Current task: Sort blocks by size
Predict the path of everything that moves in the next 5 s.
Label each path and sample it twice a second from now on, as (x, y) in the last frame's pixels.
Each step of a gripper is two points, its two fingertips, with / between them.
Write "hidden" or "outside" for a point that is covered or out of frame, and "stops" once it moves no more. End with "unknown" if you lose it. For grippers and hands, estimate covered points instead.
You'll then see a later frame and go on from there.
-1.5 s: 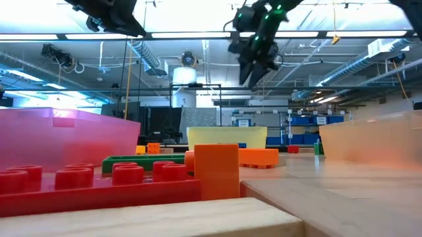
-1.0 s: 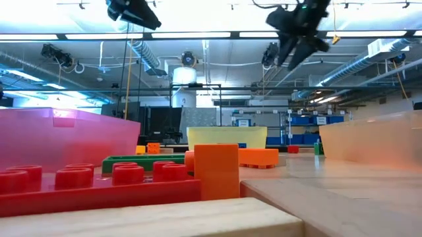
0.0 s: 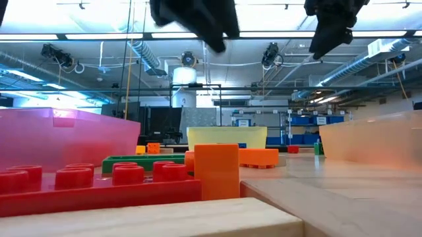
long green brick: (152, 171) (152, 171) (152, 171) (152, 171) (156, 173) (164, 176) (160, 173) (203, 52) (143, 59) (96, 65) hidden
flat red studded plate: (98, 191) (98, 191) (98, 191) (98, 191) (93, 191) (86, 192) stops
small orange brick: (215, 172) (215, 172) (215, 172) (215, 172) (286, 170) (405, 167) (418, 167) stops
wooden Jenga block: (320, 209) (320, 209) (320, 209) (320, 209) (347, 210) (392, 212) stops
pale wooden Jenga block: (162, 221) (162, 221) (162, 221) (162, 221) (158, 221) (153, 221) stops
robot's left gripper: (223, 47)/(235, 32) (204, 86)/(222, 70) (200, 89)/(227, 69) (183, 106)/(194, 89) (179, 145)/(190, 147) (160, 176)/(164, 194) (158, 175)/(160, 186) (194, 61)/(202, 53) (159, 4)/outside (83, 88)/(86, 83) (49, 129)/(53, 125)
robot's right gripper: (311, 53)/(315, 60) (314, 52)/(316, 58) (314, 52)/(316, 58) (311, 50)/(314, 57) (310, 50)/(314, 57) (310, 50)/(314, 57) (310, 50)/(313, 56) (310, 50)/(313, 56) (310, 49)/(313, 56) (304, 45)/(309, 53) (300, 42)/(305, 51)

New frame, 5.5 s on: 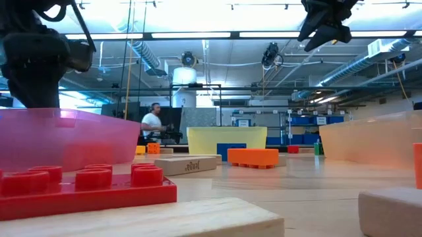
robot's left gripper: (52, 128)/(55, 123) (120, 67)/(116, 51) (155, 80)/(154, 68) (157, 85)/(161, 76) (156, 87)/(162, 79) (154, 85)/(162, 81) (154, 84)/(159, 84) (150, 84)/(155, 87) stops
robot's right gripper: (299, 42)/(305, 51) (288, 33)/(295, 44) (277, 30)/(283, 40) (260, 74)/(273, 79) (291, 111)/(310, 112) (315, 134)/(334, 132) (324, 147)/(344, 146) (329, 147)/(344, 146) (335, 151)/(349, 149) (340, 153)/(345, 152) (333, 144)/(339, 144)

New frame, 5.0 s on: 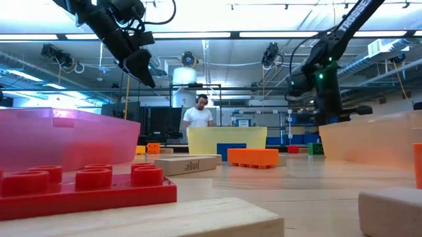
robot's left gripper: (149, 84)/(155, 87) (149, 84)/(155, 87) (151, 83)/(157, 85) (151, 83)/(157, 85) (151, 83)/(157, 85) (150, 83)/(157, 85) (150, 83)/(157, 84) (150, 83)/(157, 84) (154, 80)/(161, 81) stops
robot's right gripper: (334, 145)/(340, 145) (297, 117)/(302, 119) (235, 65)/(239, 67) (220, 114)/(224, 115) (228, 136)/(235, 137) (223, 132)/(234, 134) (213, 99)/(223, 103) (248, 70)/(257, 73) (274, 75)/(285, 79) (277, 79)/(285, 85) (278, 76)/(282, 82)

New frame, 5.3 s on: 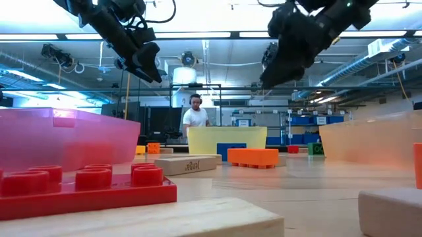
small blue brick: (237, 152) (237, 152) (237, 152) (266, 120) (294, 89) hidden hidden hidden hidden hidden hidden
robot's left gripper: (153, 82)/(162, 81) (153, 82)/(162, 81) (153, 82)/(161, 82) (153, 82)/(161, 82) (153, 81)/(162, 81) (154, 80)/(163, 80) (154, 80)/(163, 80) (154, 80)/(163, 80) (153, 82)/(165, 77) (123, 108)/(140, 102) (111, 135)/(122, 134)
robot's right gripper: (261, 82)/(262, 89) (240, 125)/(243, 129) (232, 158)/(239, 159) (234, 160)/(237, 160) (265, 90)/(270, 94) (378, 107)/(387, 108) (419, 143)/outside (393, 124)/(409, 128) (357, 105)/(369, 112) (340, 103)/(349, 109) (315, 91)/(325, 100)

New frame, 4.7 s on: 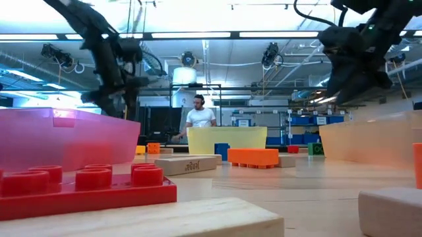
wooden Jenga block: hidden hidden hidden hidden (140, 95) (171, 105) (212, 118) hidden hidden hidden hidden
robot's left gripper: (119, 121)/(135, 117) (108, 143)/(114, 144) (98, 153)/(100, 157) (97, 153)/(98, 154) (116, 113)/(119, 114) (182, 91)/(185, 91) (215, 123)/(218, 122) (215, 134)/(220, 133) (210, 117)/(216, 116) (194, 101)/(200, 99) (140, 103)/(152, 103)
robot's right gripper: (328, 99)/(337, 106) (313, 90)/(323, 99) (307, 85)/(318, 95) (306, 83)/(316, 94) (305, 83)/(315, 93) (305, 84)/(315, 94) (303, 82)/(313, 92) stops

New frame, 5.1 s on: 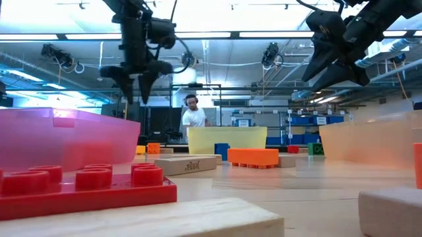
small blue brick: hidden hidden hidden hidden hidden hidden (156, 110) (211, 59) (222, 40) hidden hidden
robot's left gripper: (133, 104)/(146, 104) (102, 124)/(119, 126) (96, 145)/(115, 145) (95, 155)/(116, 154) (109, 156)/(120, 155) (113, 155)/(122, 154) (156, 118)/(164, 115) (215, 64)/(219, 57) (225, 46)/(227, 37) (232, 35)/(234, 25) (252, 39)/(254, 29)
robot's right gripper: (303, 82)/(312, 92) (305, 82)/(312, 91) (306, 82)/(312, 91) (306, 82)/(312, 91) (306, 82)/(312, 91) (306, 82)/(312, 91) (297, 76)/(303, 85) (258, 43)/(260, 50) (233, 28)/(239, 36) (226, 28)/(232, 35) (226, 30)/(231, 35)

